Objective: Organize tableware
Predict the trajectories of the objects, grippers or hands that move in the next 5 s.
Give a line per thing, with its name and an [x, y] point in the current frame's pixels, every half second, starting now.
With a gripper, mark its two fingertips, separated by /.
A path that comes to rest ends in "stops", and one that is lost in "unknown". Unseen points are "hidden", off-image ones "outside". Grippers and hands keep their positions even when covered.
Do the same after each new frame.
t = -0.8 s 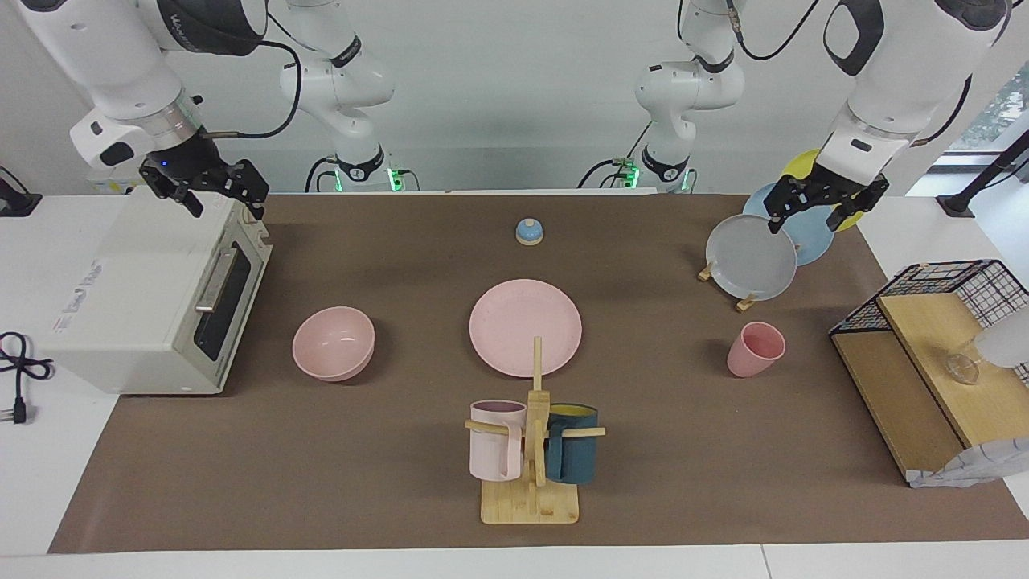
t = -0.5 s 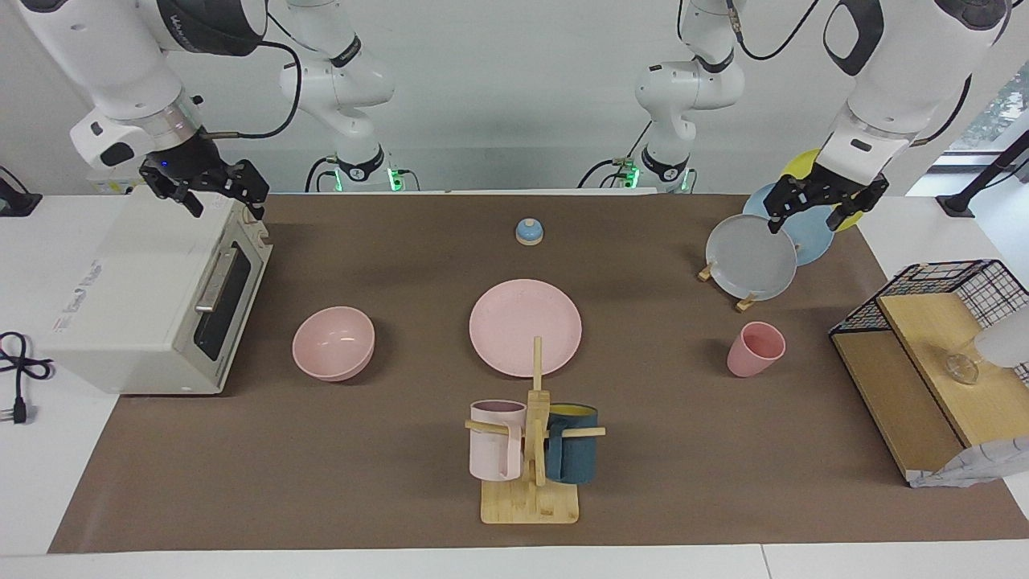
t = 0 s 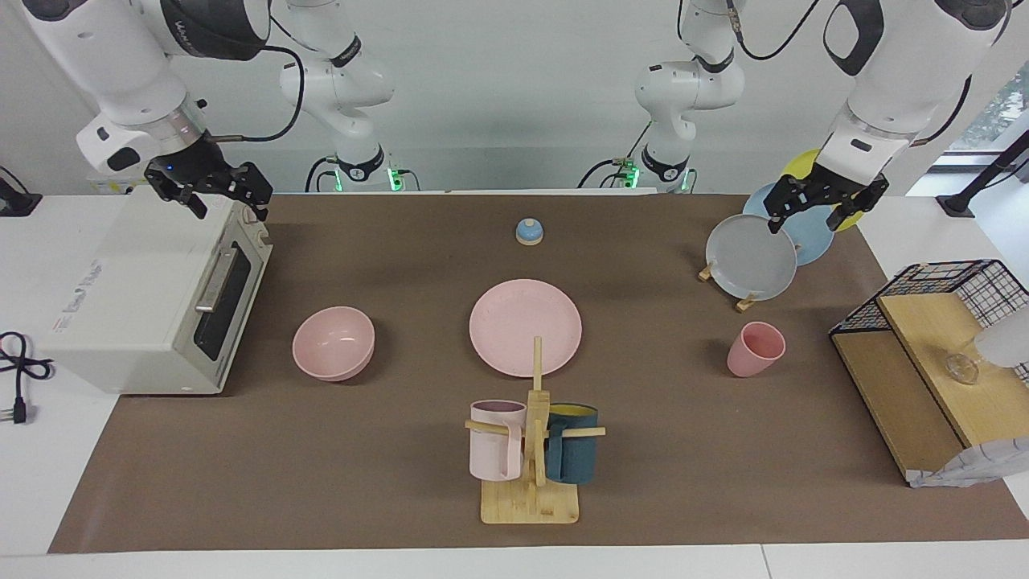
pink bowl: [333, 344] [333, 344] [333, 344] [333, 344] [331, 341] [371, 319] [482, 293] [510, 306] [518, 312] stops
robot's left gripper: [776, 230]/[831, 227] [776, 230]/[831, 227] [776, 230]/[831, 227] [776, 230]/[831, 227] [776, 230]/[831, 227] [776, 230]/[831, 227] [773, 238]/[827, 235] [741, 308]/[790, 306] [712, 341]/[757, 337] [709, 349]/[752, 343] [719, 356]/[741, 356]
robot's right gripper: [211, 226]/[268, 227] [298, 288]/[352, 281] [362, 333]/[410, 326] [354, 334]/[391, 329] [366, 334]/[370, 334] [409, 312]/[412, 311] [530, 299]/[532, 299] [547, 309]/[549, 308] [553, 308]/[555, 308] [548, 308]/[569, 305] [436, 295]/[489, 293]

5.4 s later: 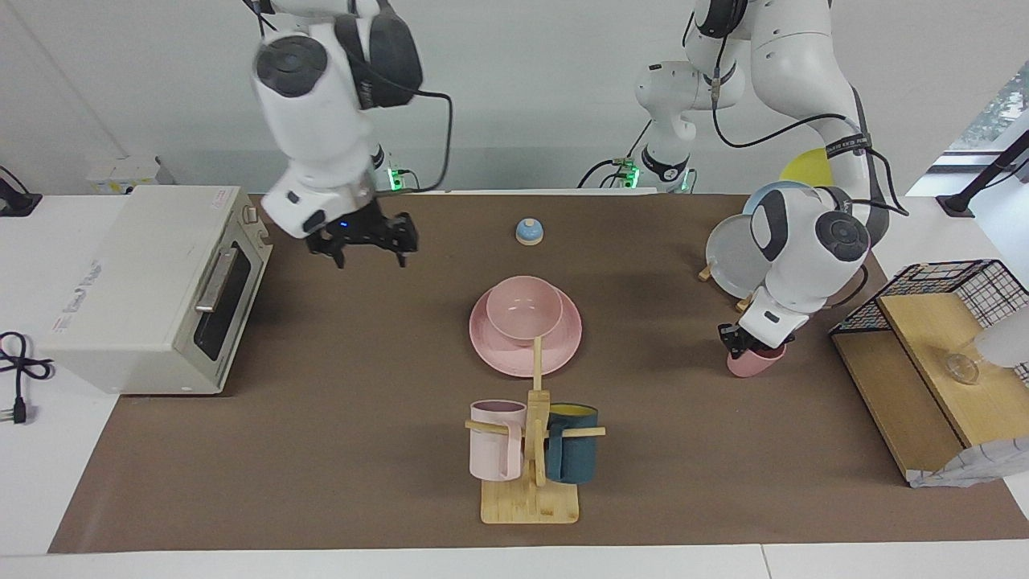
pink cup without handle: [756, 349] [729, 300] [595, 284] [544, 288] [537, 299] [531, 304] [526, 303] stops
robot's left gripper: [747, 348]/[749, 348] [680, 286]/[683, 286] [532, 277]/[534, 277] [520, 295]/[522, 295] [513, 312]/[515, 311] [509, 315]/[511, 314] [500, 319]/[523, 312] [590, 270]/[636, 255] [797, 205]/[847, 198] [792, 216]/[841, 212] [758, 204]/[810, 201]
robot's right gripper: [244, 225]/[301, 227] [200, 209]/[256, 212] [197, 212]/[251, 216] [210, 216]/[265, 219] [206, 212]/[262, 214] [205, 214]/[261, 215] [198, 217]/[255, 218] stops

